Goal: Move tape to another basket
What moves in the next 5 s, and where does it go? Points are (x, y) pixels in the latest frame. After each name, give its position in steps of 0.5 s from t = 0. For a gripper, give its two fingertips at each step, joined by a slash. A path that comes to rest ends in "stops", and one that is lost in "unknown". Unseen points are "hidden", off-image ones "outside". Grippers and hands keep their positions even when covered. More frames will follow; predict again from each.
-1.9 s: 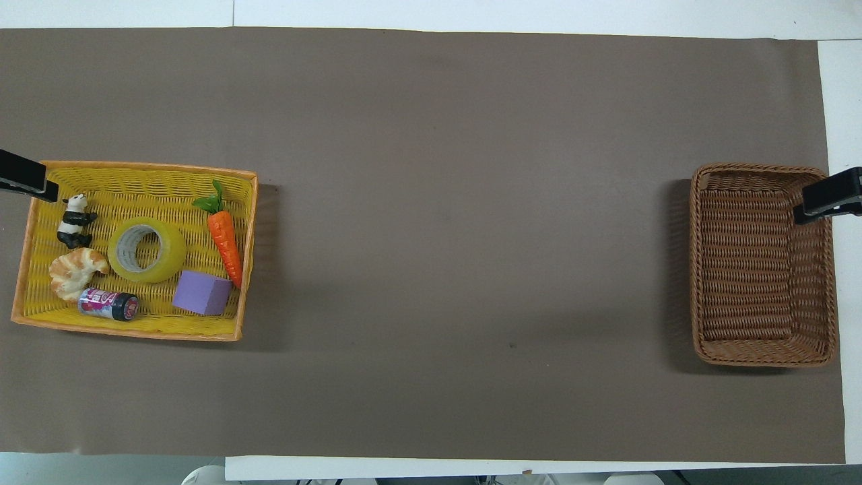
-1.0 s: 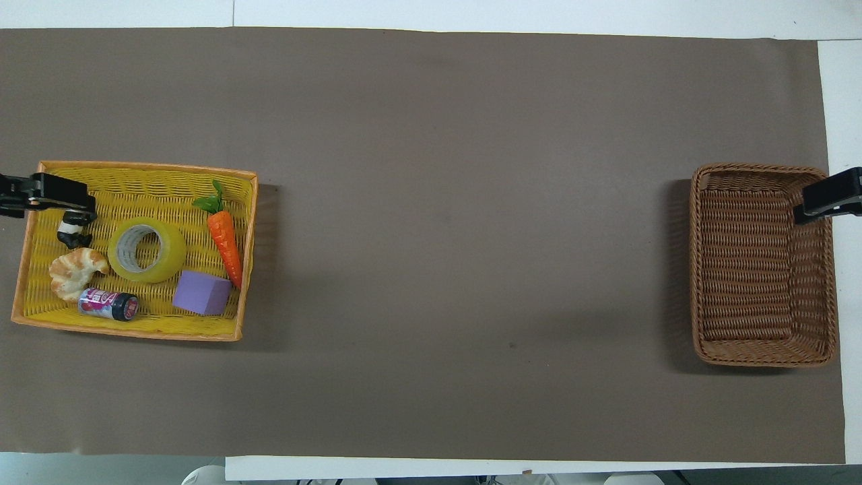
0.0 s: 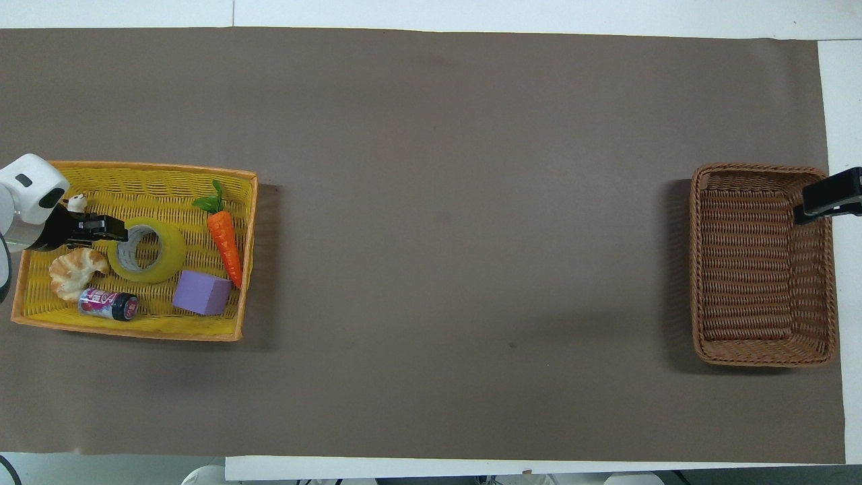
yellow tape roll: (147, 251) (147, 251) (147, 251) (148, 250) (160, 247) (255, 226) (348, 215) (393, 216) stops
robot's left gripper: (121, 234)/(86, 238) (127, 246)/(96, 250) (132, 253)/(109, 256) (134, 257)/(120, 258) (127, 248)/(116, 249) (193, 213)/(181, 217) (360, 233)/(348, 238) (372, 227)/(360, 233) stops
robot's right gripper: outside/(801, 216) outside/(801, 216) outside/(801, 216) outside/(801, 216) outside/(801, 216) outside/(801, 216) outside/(801, 216) (827, 224)/(760, 223) (667, 193)/(636, 178) (515, 199)/(484, 179) (447, 212)/(413, 188)

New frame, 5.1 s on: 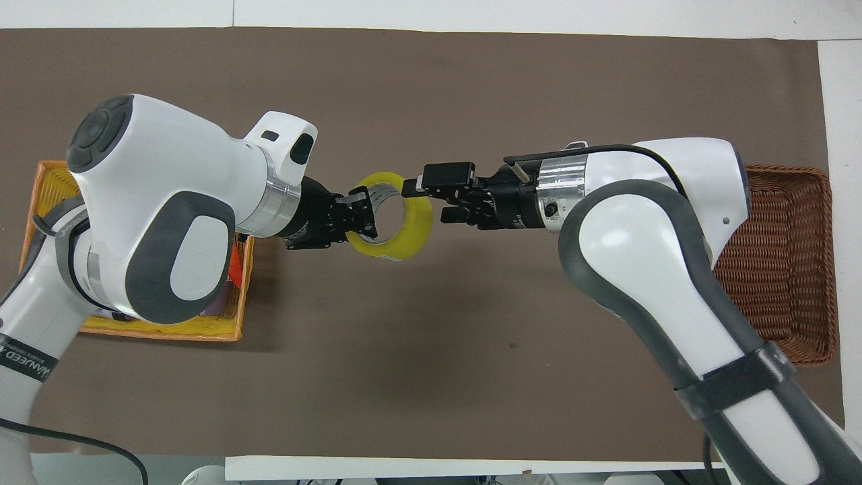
yellow tape roll: (389, 216) (389, 214) (390, 213) (391, 212) (413, 203) (556, 194) (696, 215) (744, 245) (750, 261) stops
robot's left gripper: (370, 229)/(359, 235) (370, 227)/(359, 233) (370, 227)/(359, 233) (372, 221)/(354, 232) (200, 165)/(146, 199) (56, 168)/outside (45, 171)/outside (57, 189)/outside (66, 198)/outside (72, 197)/outside (73, 196)/(4, 200)
robot's right gripper: (444, 213)/(408, 189) (428, 224)/(392, 201) (419, 221)/(397, 207) (422, 221)/(400, 207) (426, 219)/(405, 206) (581, 194)/(570, 184) (799, 247)/(798, 248) (795, 258)/(795, 262) (767, 264)/(767, 268) (765, 267)/(763, 270) (793, 251)/(783, 260)

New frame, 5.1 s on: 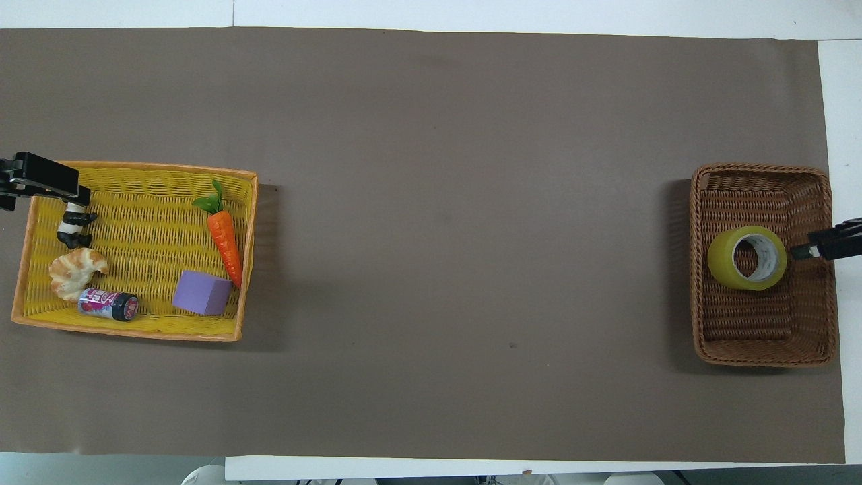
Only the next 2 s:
robot's left gripper: (79, 197)/(10, 202) (108, 206)/(34, 207) (81, 205)/(7, 211) stops
robot's right gripper: (808, 240)/(792, 253) (850, 191)/(801, 214) (861, 215)/(790, 219) outside/(790, 205) outside/(796, 204)

